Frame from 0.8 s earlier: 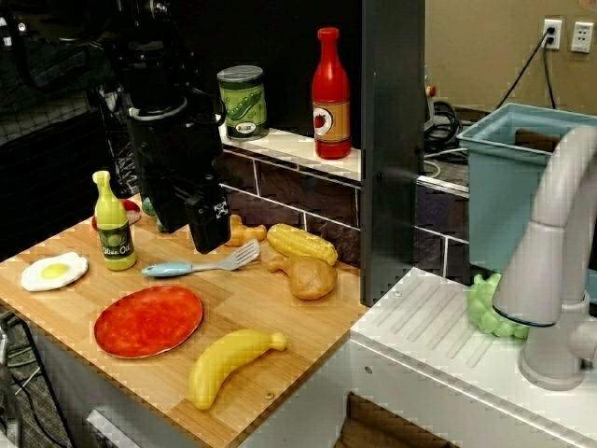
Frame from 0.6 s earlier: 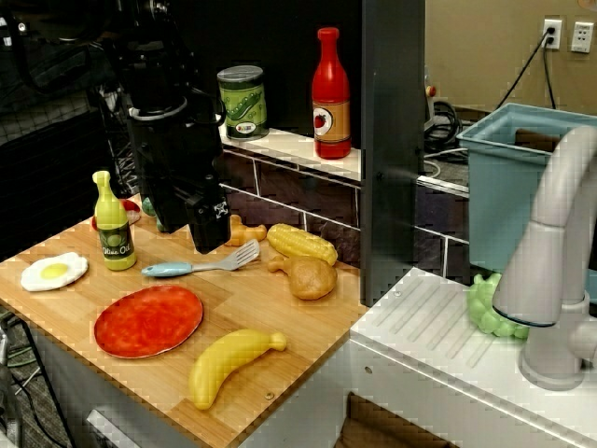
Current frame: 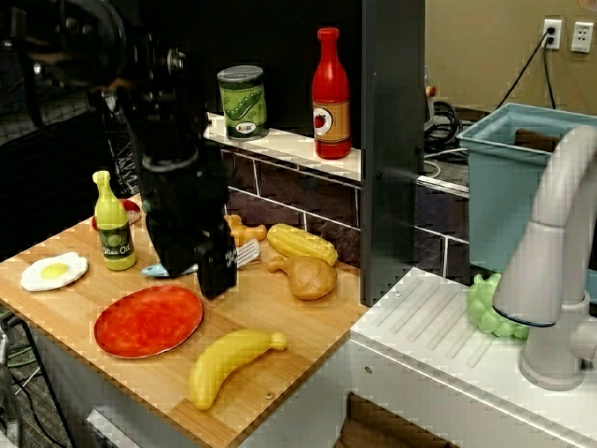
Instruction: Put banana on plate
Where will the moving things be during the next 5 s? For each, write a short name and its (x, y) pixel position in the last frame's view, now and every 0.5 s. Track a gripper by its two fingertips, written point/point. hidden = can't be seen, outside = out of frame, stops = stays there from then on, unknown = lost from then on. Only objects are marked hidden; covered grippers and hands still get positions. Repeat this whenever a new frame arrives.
yellow banana: (229, 359) (229, 359) (229, 359) (229, 359) (229, 359) (229, 359) (229, 359) (222, 358) (216, 356) (203, 329) (187, 284)
black robot gripper: (174, 273)/(213, 296) (186, 317)/(234, 337) (183, 336)/(232, 357) (162, 325)/(206, 349) (168, 331)/(215, 352) (179, 336)/(227, 356) (189, 341)/(238, 359) (182, 353)/(226, 370) (175, 366)/(214, 381) (163, 341)/(198, 356) (146, 292)/(180, 307)

